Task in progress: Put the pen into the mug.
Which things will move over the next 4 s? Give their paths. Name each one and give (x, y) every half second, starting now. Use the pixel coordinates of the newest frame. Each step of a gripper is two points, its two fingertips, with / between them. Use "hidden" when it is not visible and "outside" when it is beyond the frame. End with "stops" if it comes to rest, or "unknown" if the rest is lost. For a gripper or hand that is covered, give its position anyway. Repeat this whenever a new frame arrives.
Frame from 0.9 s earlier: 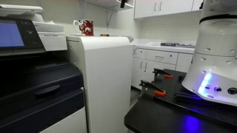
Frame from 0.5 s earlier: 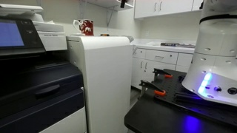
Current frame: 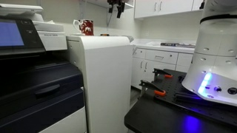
orange pen: (105, 35) (105, 35) (105, 35) (104, 34) (102, 28) (97, 17) (91, 15) (87, 14) hidden
gripper: (117, 18)/(110, 14) (110, 29)/(100, 26) (106, 34)/(97, 33) (104, 35)/(101, 35) (99, 28)/(98, 27) (95, 13)/(94, 13) (86, 11)/(84, 10) (82, 11)/(81, 11) (84, 12)/(77, 10)

